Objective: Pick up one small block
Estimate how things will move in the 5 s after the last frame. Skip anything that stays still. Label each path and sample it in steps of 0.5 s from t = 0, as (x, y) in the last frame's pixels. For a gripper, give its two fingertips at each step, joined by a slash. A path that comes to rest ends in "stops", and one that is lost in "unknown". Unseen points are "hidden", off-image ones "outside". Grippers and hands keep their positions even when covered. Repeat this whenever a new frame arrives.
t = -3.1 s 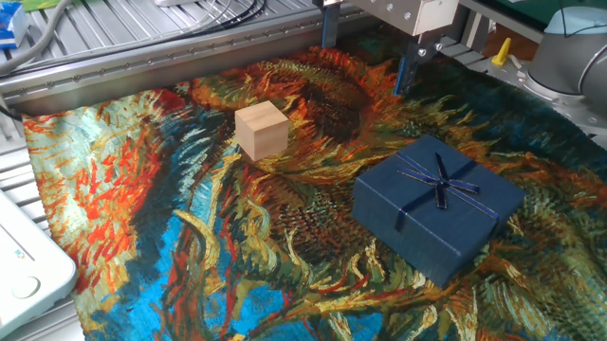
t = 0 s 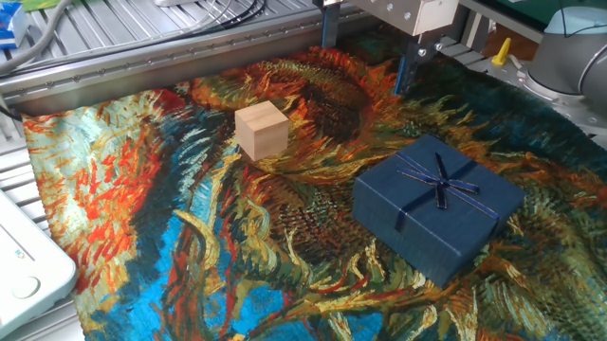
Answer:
gripper: (403, 78)/(332, 35) (403, 78)/(332, 35) (403, 78)/(332, 35) (366, 58)/(361, 55) (366, 63)/(361, 60) (365, 66)/(361, 63) (368, 67)/(364, 64) (369, 68)/(365, 65) stops

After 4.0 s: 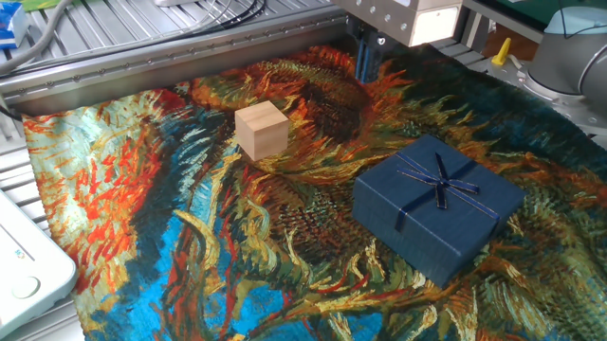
gripper: (371, 69)/(367, 66) (372, 70)/(368, 67) (372, 70)/(368, 67) (368, 68)/(364, 65) (367, 67)/(363, 64) (370, 65)/(366, 62) (371, 67)/(367, 64) (372, 76)/(367, 73) (375, 105)/(371, 102) (363, 100)/(359, 97) (353, 91)/(349, 89)

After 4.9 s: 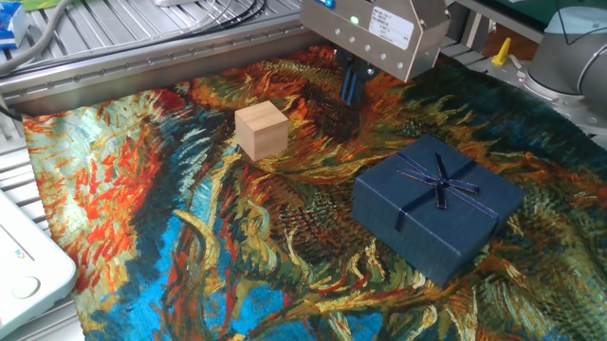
gripper: (355, 92)/(350, 90) (352, 92)/(347, 89) (367, 95)/(363, 92) (367, 91)/(362, 88) (384, 90)/(379, 88) (346, 89)/(342, 87) (272, 58)/(268, 56) (257, 46)/(254, 44) (246, 47)/(242, 45) (221, 92)/(218, 90) (215, 98)/(207, 90)

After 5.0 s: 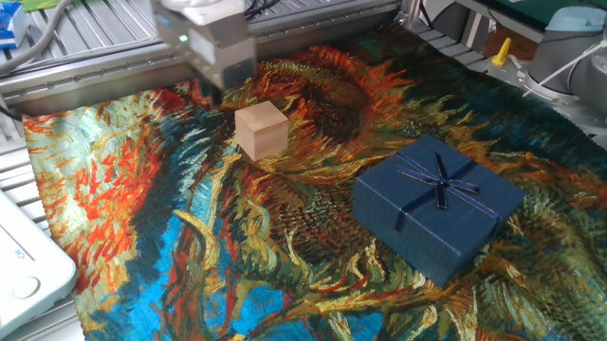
gripper: (216, 97)/(207, 90) (253, 102)/(224, 77) (261, 122)/(234, 92) (265, 136)/(240, 104) (267, 138)/(242, 106) (269, 140)/(244, 110) (270, 139)/(244, 110) (270, 139)/(244, 110) (268, 136)/(249, 114) stops

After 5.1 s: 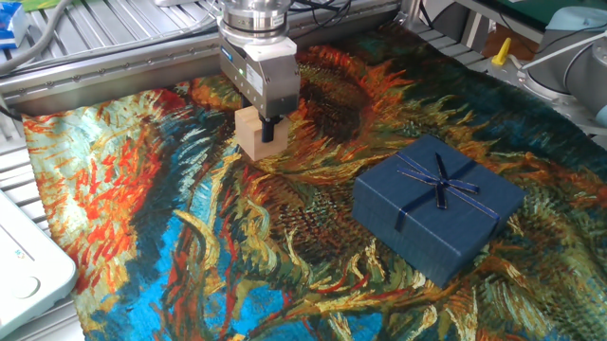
small wooden block: (262, 130) (261, 129) (261, 127) (259, 122) (254, 110) (247, 93) (247, 88) (247, 85) stops
gripper: (269, 136)/(250, 114) (265, 132)/(253, 117) (265, 131)/(253, 115) (264, 125)/(252, 110) (257, 106)/(244, 91) (249, 88)/(242, 81) (248, 81)/(241, 74) (248, 78)/(241, 71) stops

